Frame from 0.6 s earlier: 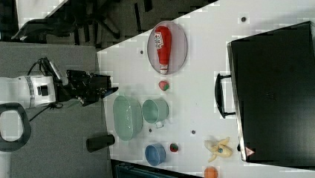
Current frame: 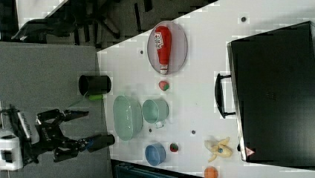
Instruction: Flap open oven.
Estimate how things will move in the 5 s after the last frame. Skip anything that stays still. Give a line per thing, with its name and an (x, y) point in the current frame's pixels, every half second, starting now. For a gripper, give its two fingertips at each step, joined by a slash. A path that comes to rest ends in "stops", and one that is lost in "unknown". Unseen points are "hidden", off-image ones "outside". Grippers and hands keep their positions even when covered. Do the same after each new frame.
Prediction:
blue oven door with black handle: (236, 96) (236, 96) (236, 96) (236, 96) (236, 96) (236, 96) (236, 96) (234, 96) (229, 95) (223, 93) (224, 93)
black robot gripper: (89, 113)/(93, 141) (114, 113)/(117, 132) (138, 113)/(142, 124) (162, 112)/(166, 116) (188, 106)/(191, 108) (213, 99)/(216, 99) (227, 97)/(230, 96) (228, 98)/(231, 98) (217, 98)/(220, 97) (207, 97)/(209, 97) (209, 98)/(211, 98)

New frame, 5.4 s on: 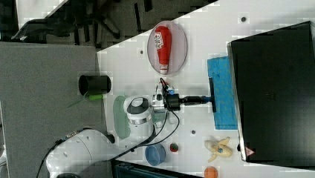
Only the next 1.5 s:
black robot gripper: (210, 100)/(213, 99) (177, 98)/(180, 99) (143, 97)/(147, 99) (110, 95)/(114, 99)

